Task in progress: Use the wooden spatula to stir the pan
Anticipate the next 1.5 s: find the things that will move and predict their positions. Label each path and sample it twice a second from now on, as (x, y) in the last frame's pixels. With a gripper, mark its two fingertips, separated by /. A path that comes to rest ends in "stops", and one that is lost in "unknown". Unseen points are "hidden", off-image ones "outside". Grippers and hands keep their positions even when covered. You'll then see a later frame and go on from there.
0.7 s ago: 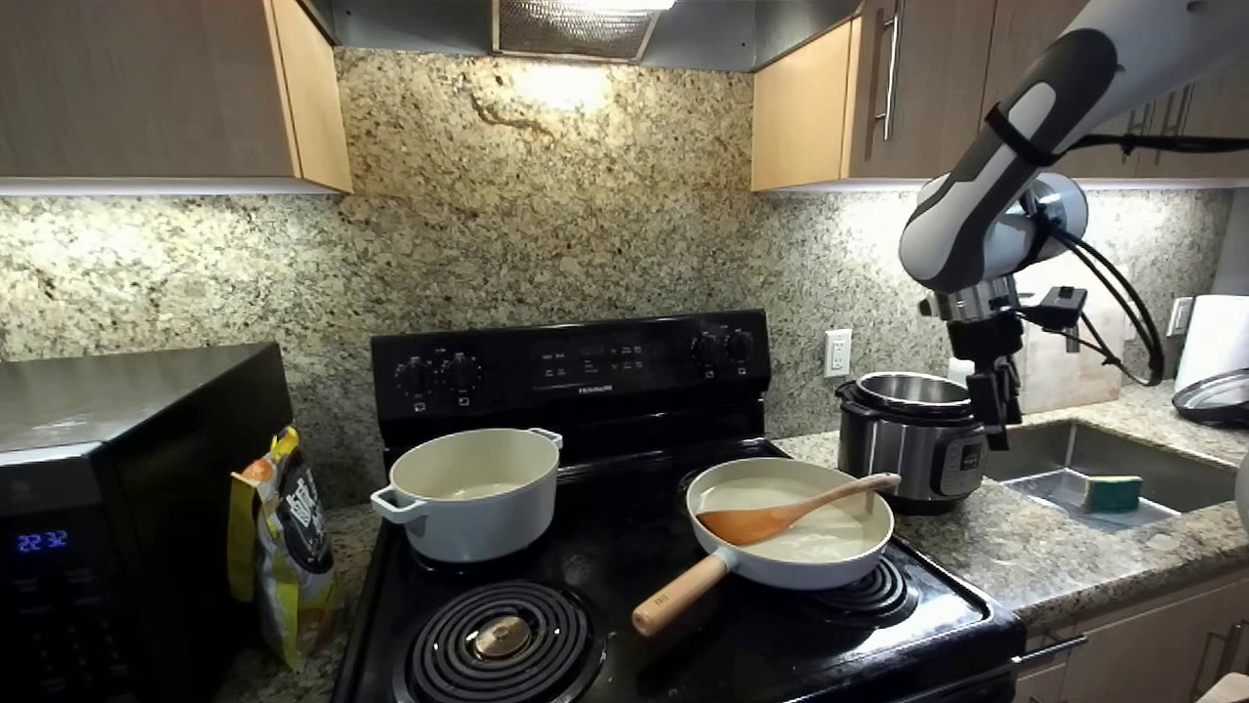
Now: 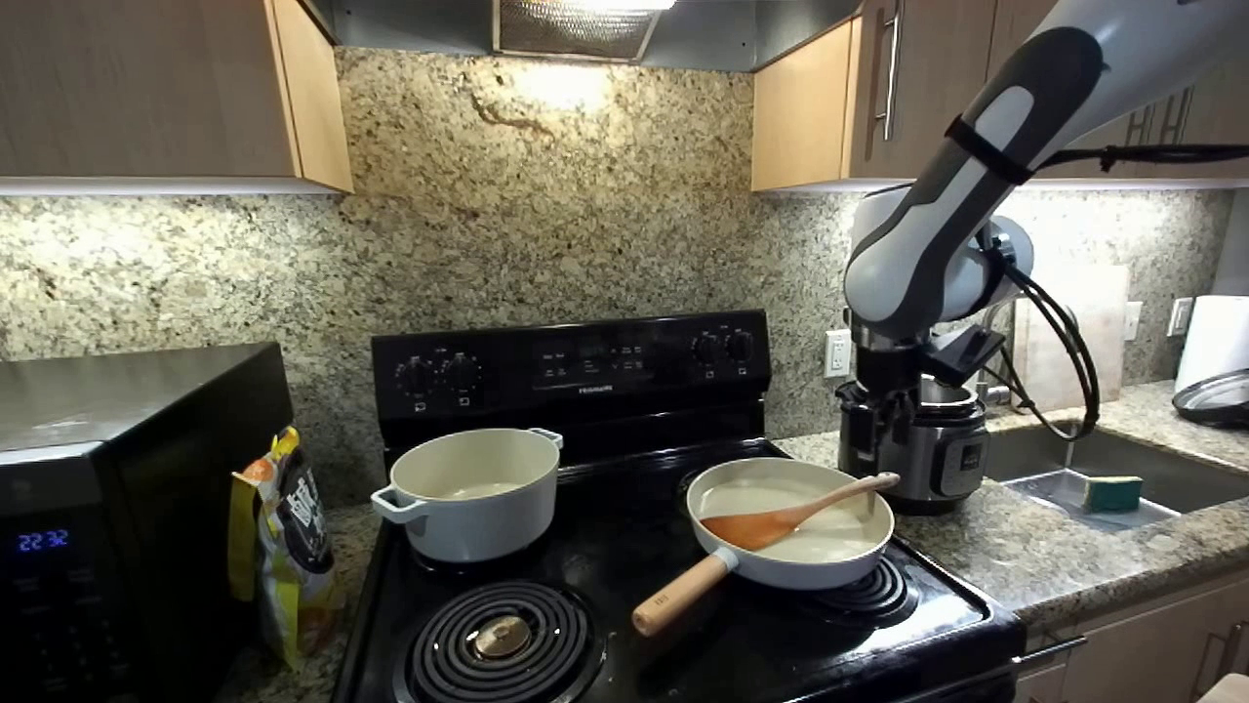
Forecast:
gripper: (899, 445)/(870, 473) (855, 454)/(821, 485) stops

